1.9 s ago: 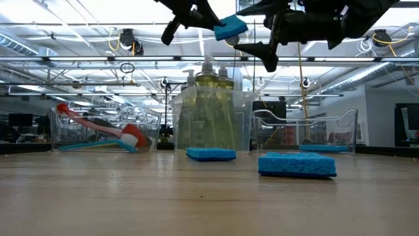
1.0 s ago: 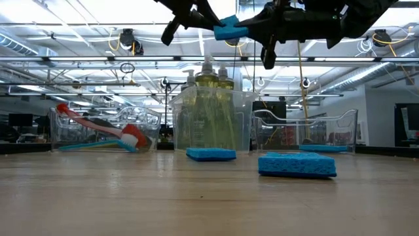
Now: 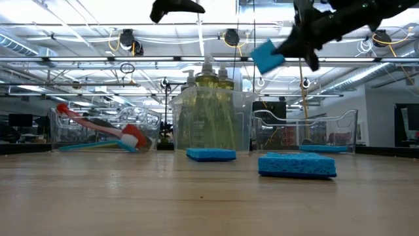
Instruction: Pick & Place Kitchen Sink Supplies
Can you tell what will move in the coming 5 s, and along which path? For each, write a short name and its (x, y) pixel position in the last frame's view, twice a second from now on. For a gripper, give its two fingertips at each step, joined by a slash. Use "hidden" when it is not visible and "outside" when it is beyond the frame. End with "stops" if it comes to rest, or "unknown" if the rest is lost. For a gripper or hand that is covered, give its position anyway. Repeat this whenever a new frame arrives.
blue sponge: (267, 57) (296, 98) (298, 121) (299, 132) (300, 135) (303, 139) (304, 146) stops
robot's left gripper: (204, 10)/outside (193, 22)/outside (193, 21)/outside (186, 30)/(196, 11) (164, 35)/(166, 10) (152, 33)/(152, 6) (152, 33)/(152, 6) (152, 33)/(152, 6) (152, 32)/(152, 4) (178, 26)/outside (191, 82)/(210, 57)
robot's right gripper: (271, 54)/(271, 54) (299, 94)/(299, 94) (300, 118)/(300, 118) (300, 127)/(300, 127) (302, 131)/(302, 131) (305, 133)/(308, 134) (300, 120)/(306, 122) (293, 75)/(296, 82) (302, 40)/(301, 51) (316, 25)/(312, 38) (316, 22)/(312, 34)

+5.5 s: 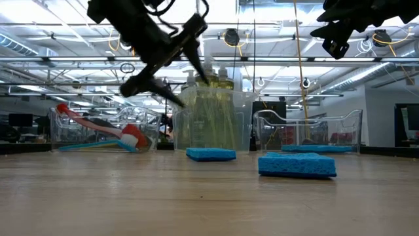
blue sponge: (211, 154) (211, 154) (211, 154) (211, 154) (211, 154) (211, 154) (214, 154) (231, 139) (253, 73) (261, 45) (260, 47)
robot's left gripper: (186, 105)/(209, 83) (173, 127)/(202, 116) (187, 139)/(216, 129) (185, 140)/(214, 130) (183, 139)/(211, 131) (183, 161)/(213, 153) (193, 162)/(200, 160) (217, 138)/(218, 138) (240, 63)/(240, 63) (247, 51)/(247, 51) (246, 53)/(246, 53)
robot's right gripper: (317, 20)/(313, 32) (315, 18)/(311, 30) (314, 21)/(310, 32) (314, 21)/(310, 32) (314, 21)/(310, 32) (314, 21)/(310, 32) (314, 21)/(310, 33) (314, 21)/(310, 33) (307, 20)/(304, 35) (281, 22)/(277, 52) (257, 28)/(255, 57)

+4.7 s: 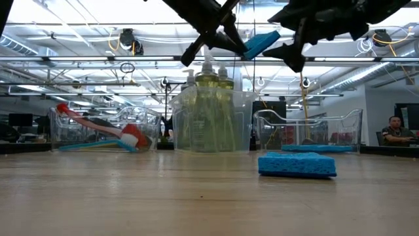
blue sponge: (261, 45) (260, 49) (260, 51) hidden hidden hidden (277, 58) (289, 102) (287, 113) (285, 127) (285, 139)
robot's left gripper: (246, 52)/(246, 52) (244, 54)/(244, 54) (244, 56)/(244, 56) (233, 47)/(243, 35) (202, 56)/(215, 46) (202, 55)/(214, 47) (198, 63)/(207, 57) (171, 65)/(177, 62) (154, 64)/(159, 59) (153, 67)/(158, 62) (153, 63)/(157, 58)
robot's right gripper: (269, 21)/(265, 52) (254, 35)/(253, 59) (253, 49)/(253, 51) (259, 56)/(259, 57) outside outside (274, 54)/(274, 54) (289, 97)/(289, 97) (284, 117)/(284, 117) (281, 117)/(284, 119) (279, 114)/(285, 119)

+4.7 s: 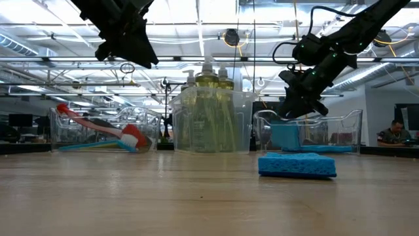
blue sponge: (285, 137) (285, 140) (285, 141) (285, 141) (286, 141) (288, 142) (290, 142) stops
robot's left gripper: (153, 67)/(158, 62) (156, 57)/(160, 51) (165, 53)/(169, 46) (168, 64)/(172, 58) (168, 64)/(172, 59) (169, 65)/(173, 60) (169, 65)/(173, 60) (169, 64)/(174, 58) (203, 57)/(208, 48) (239, 70)/(248, 59) (255, 113)/(268, 103)
robot's right gripper: (280, 116)/(284, 120) (279, 106)/(284, 111) (280, 107)/(282, 110) (278, 119)/(278, 119) (287, 122)/(287, 122) (282, 129)/(282, 129) (288, 129)/(288, 129) (290, 118)/(290, 118) (302, 51)/(302, 51) (327, 20)/(326, 22) (335, 13)/(331, 23)

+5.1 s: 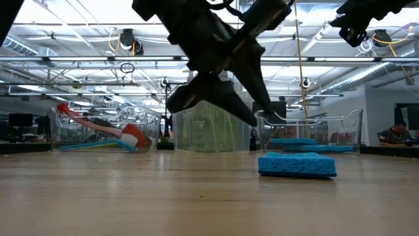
blue sponge: (297, 165) (297, 165) (297, 165) (297, 165) (299, 162) (292, 64) (286, 40) (280, 40) (276, 45) (274, 48) (289, 86)
robot's left gripper: (256, 117)/(268, 107) (259, 114)/(271, 104) (257, 116)/(281, 97) (253, 161)/(286, 141) (263, 174)/(265, 173) (269, 66)/(270, 66) (267, 35)/(267, 35) (261, 40)/(261, 40) (257, 46)/(257, 46) (256, 41)/(259, 37) (215, 12)/outside
robot's right gripper: (336, 13)/(331, 23) (337, 12)/(331, 25) (337, 12)/(331, 25) (337, 12)/(331, 25) (337, 13)/(331, 25) (338, 8)/(332, 23) (321, 1)/(311, 29) (287, 15)/(280, 43) (272, 33)/(269, 46) (270, 42)/(270, 43) (287, 81)/(287, 81)

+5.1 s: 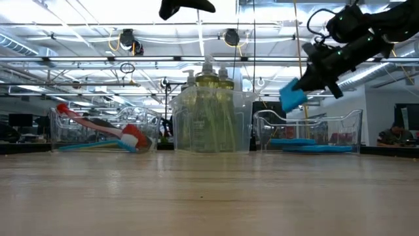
blue sponge: (293, 95) (313, 119) (318, 129) (320, 133) (327, 143) stops
robot's left gripper: (215, 10)/outside (213, 9)/outside (213, 11)/outside (213, 12)/outside (185, 20)/(187, 7) (135, 33)/(135, 20) (115, 44)/(114, 31) (113, 47)/(112, 36) (102, 43)/(100, 31) (94, 58)/(92, 47) (90, 66)/(89, 57)
robot's right gripper: (291, 88)/(291, 88) (313, 116)/(314, 116) (317, 124)/(321, 125) (316, 116)/(324, 119) (318, 97)/(323, 100) (313, 53)/(314, 58) (318, 37)/(318, 43) (315, 37)/(312, 44) (321, 44)/(318, 52) (322, 62)/(320, 69) (321, 67)/(319, 74)

